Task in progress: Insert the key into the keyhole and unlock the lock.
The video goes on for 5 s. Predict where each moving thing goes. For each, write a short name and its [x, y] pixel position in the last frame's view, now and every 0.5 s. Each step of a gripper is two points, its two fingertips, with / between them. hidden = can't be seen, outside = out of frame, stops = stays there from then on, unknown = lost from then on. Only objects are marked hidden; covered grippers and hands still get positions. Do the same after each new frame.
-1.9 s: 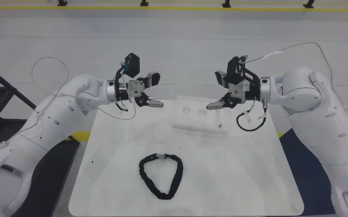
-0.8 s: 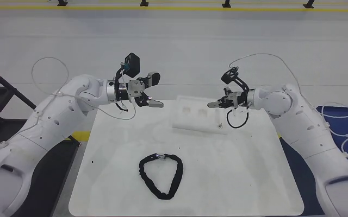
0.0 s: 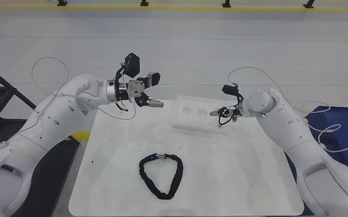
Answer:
small metal key: [220, 126] [220, 126] [220, 126] [220, 126] [220, 126] [219, 126] [221, 125] [217, 119] [220, 117] [222, 114] [222, 113]
robot's right gripper: [210, 114]/[232, 117] [209, 115]/[232, 118] [207, 119]/[231, 124] [209, 122]/[228, 125] [214, 125]/[223, 126] [218, 127]/[221, 127] [221, 123]/[221, 123] [217, 117]/[217, 117] [217, 116]/[217, 116] [224, 112]/[224, 112] [224, 112]/[224, 112]

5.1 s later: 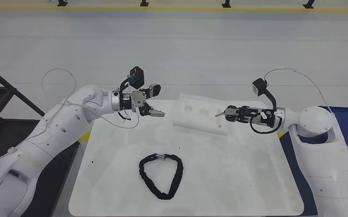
small metal key: [222, 113] [222, 113] [222, 113] [222, 113] [222, 113] [222, 113] [222, 113] [222, 113] [224, 116] [227, 122] [231, 129]
black chain lock: [161, 176] [161, 176] [161, 176] [161, 176] [161, 176] [161, 176] [161, 175] [163, 173] [171, 165] [188, 156] [204, 146]
robot's left gripper: [160, 88]/[164, 116] [160, 112]/[164, 138] [163, 127]/[162, 155] [163, 126]/[162, 153] [162, 135]/[159, 164] [161, 140]/[158, 169] [161, 145]/[160, 165] [163, 151]/[163, 151] [176, 140]/[176, 141] [194, 136]/[194, 137] [211, 136]/[211, 138]
robot's right gripper: [224, 112]/[224, 112] [224, 112]/[224, 112] [224, 112]/[224, 112] [224, 112]/[224, 112] [224, 112]/[224, 112] [224, 112]/[224, 112] [224, 112]/[224, 112] [224, 112]/[224, 112] [222, 114]/[223, 115] [223, 126]/[223, 126] [233, 126]/[233, 126]

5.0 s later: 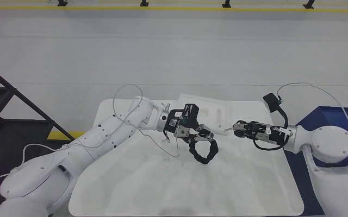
small metal key: [231, 129] [230, 130] [230, 132] [229, 134] [228, 133] [227, 133] [226, 132] [225, 132] [224, 132] [223, 131] [222, 128]
black chain lock: [204, 146] [206, 146] [208, 145] [210, 144] [211, 144] [211, 144] [212, 144] [212, 144] [212, 144] stops
robot's left gripper: [211, 136]/[211, 138] [213, 140]/[212, 141] [213, 132]/[213, 133] [219, 134]/[219, 135] [221, 134]/[221, 135] [221, 133]/[221, 134] [222, 133]/[222, 134] [222, 133]/[222, 134] [223, 132]/[223, 134] [224, 133]/[224, 134] [218, 130]/[218, 131]
robot's right gripper: [233, 126]/[233, 126] [232, 126]/[232, 126] [232, 130]/[232, 131] [231, 133]/[231, 133] [229, 131]/[229, 131] [228, 132]/[229, 132] [229, 131]/[229, 131] [229, 130]/[229, 130] [228, 131]/[228, 131] [225, 131]/[226, 132] [214, 129]/[240, 132]

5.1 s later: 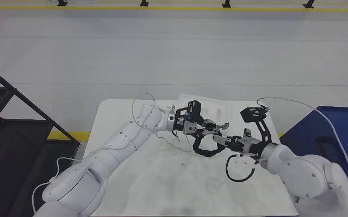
small metal key: [222, 127] [220, 131] [218, 135] [217, 139] [219, 142] [218, 141] [217, 140] [214, 141] [207, 149] [201, 161] [200, 168]
black chain lock: [209, 142] [206, 144] [203, 146] [201, 148] [201, 151] [200, 150] [201, 152] [202, 155] [198, 159] [195, 164] [194, 165]
robot's left gripper: [217, 129]/[217, 130] [213, 137]/[213, 138] [209, 135]/[209, 136] [209, 141]/[209, 142] [210, 145]/[210, 146] [211, 143]/[211, 144] [212, 142]/[211, 143] [211, 142]/[210, 143] [197, 146]/[197, 147] [191, 158]/[191, 165] [189, 126]/[189, 154]
robot's right gripper: [213, 137]/[241, 134] [216, 156]/[244, 142] [211, 159]/[236, 138] [219, 167]/[228, 129] [217, 158]/[224, 131] [218, 145]/[221, 136] [215, 140]/[215, 140] [212, 139]/[215, 135] [211, 152]/[229, 125] [212, 150]/[230, 124] [213, 145]/[228, 119]

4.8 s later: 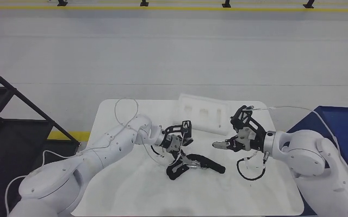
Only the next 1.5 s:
robot's left gripper: [191, 142]/[191, 165] [183, 103]/[185, 132] [173, 73]/[177, 104] [171, 70]/[175, 101]
robot's right gripper: [213, 147]/[230, 121] [212, 136]/[225, 108] [211, 115]/[222, 86] [212, 106]/[222, 77]

